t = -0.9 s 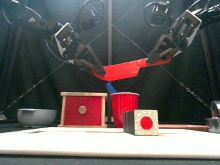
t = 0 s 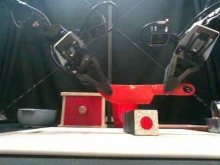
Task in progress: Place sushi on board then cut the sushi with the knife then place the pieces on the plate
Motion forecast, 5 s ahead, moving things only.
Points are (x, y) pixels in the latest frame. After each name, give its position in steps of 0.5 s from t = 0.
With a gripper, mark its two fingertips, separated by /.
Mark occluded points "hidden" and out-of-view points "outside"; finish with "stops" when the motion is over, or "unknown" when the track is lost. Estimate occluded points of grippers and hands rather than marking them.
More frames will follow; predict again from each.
red plastic knife: (142, 93) (142, 97) (142, 101) (142, 105) (144, 119) (144, 109) (143, 100) (143, 93) (145, 98) (145, 103) (146, 113)
robot's left gripper: (100, 94)/(97, 93) (100, 101)/(97, 100) (99, 102)/(97, 101) (98, 107)/(96, 107) (96, 120)/(94, 120) (97, 121)/(95, 121) (99, 99)/(97, 99) (98, 98)/(94, 96) (97, 102)/(94, 101) (96, 106)/(93, 105) (93, 120)/(89, 120)
robot's right gripper: (164, 91)/(163, 92) (164, 97)/(163, 98) (164, 98)/(163, 98) (166, 103)/(165, 104) (168, 118)/(168, 118) (163, 118)/(162, 118) (159, 97)/(158, 98) (167, 92)/(166, 93) (169, 96)/(168, 97) (171, 101)/(170, 101) (176, 118)/(175, 118)

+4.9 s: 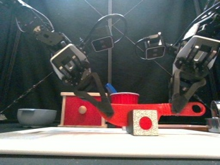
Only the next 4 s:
red plastic knife: (146, 113) (145, 115) (144, 117) (144, 109) (145, 93) (145, 97) (147, 110) (148, 114) (149, 109)
toy sushi piece with red centre: (144, 123) (144, 123) (144, 123) (144, 123) (144, 123) (144, 123) (144, 123) (146, 123) (148, 123)
robot's left gripper: (94, 117)/(90, 116) (93, 121)/(90, 121) (94, 122)/(90, 122) (97, 106)/(94, 105) (97, 97)/(93, 95) (96, 99)/(92, 97) (93, 110)/(89, 109) (88, 120)/(83, 119) (91, 106)/(86, 103)
robot's right gripper: (174, 112)/(173, 112) (175, 119)/(174, 119) (170, 118)/(170, 119) (164, 103)/(164, 103) (170, 91)/(169, 92) (172, 94)/(171, 95) (175, 103)/(174, 104) (183, 115)/(182, 115) (180, 99)/(179, 101)

